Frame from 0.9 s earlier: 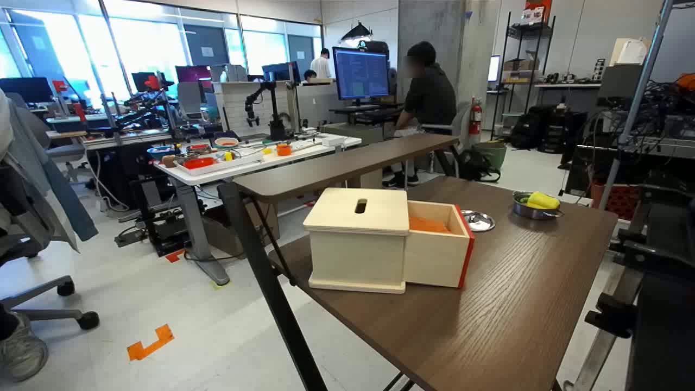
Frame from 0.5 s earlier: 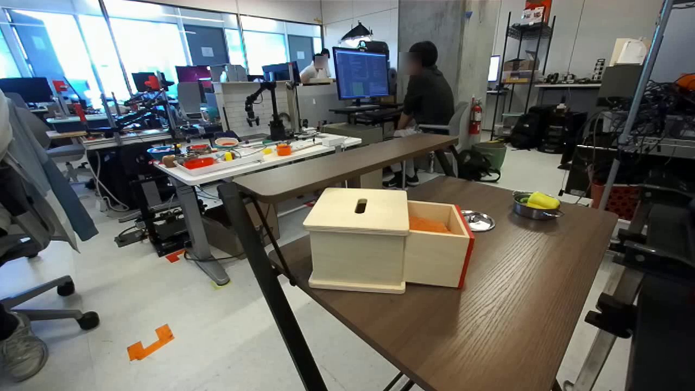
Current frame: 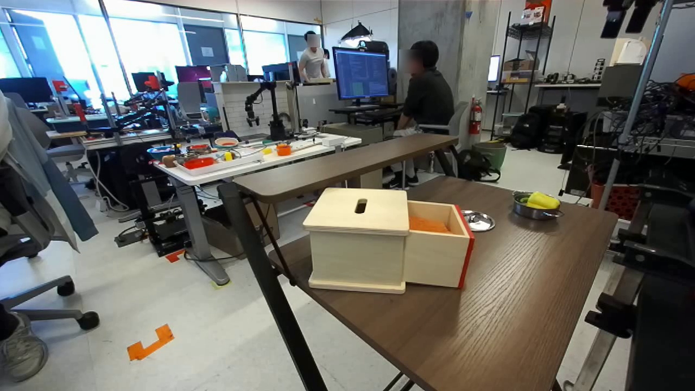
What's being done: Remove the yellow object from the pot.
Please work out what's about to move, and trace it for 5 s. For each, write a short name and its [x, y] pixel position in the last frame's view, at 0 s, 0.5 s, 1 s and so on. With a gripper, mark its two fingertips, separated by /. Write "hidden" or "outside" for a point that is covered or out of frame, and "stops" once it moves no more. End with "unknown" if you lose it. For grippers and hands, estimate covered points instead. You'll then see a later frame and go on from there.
yellow soft object: [542, 201] [542, 201] [542, 201] [542, 201] [542, 201] [542, 201] [540, 200] [538, 198] [527, 176] [510, 173] [491, 181]
gripper: [633, 32]/[610, 38] [611, 97]/[588, 107] [594, 141]/[571, 153] [579, 165]/[557, 179] [570, 179]/[548, 194] [563, 189]/[541, 204] [551, 199]/[540, 206] [549, 199]/[539, 205] [540, 176]/[529, 181] [522, 162]/[511, 166] [502, 181]/[490, 185]

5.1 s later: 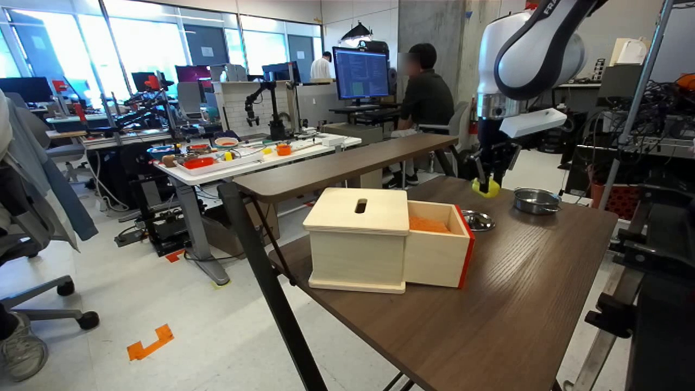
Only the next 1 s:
gripper: [497, 186]/[485, 191] [490, 189]/[470, 197] [488, 173]/[462, 181]

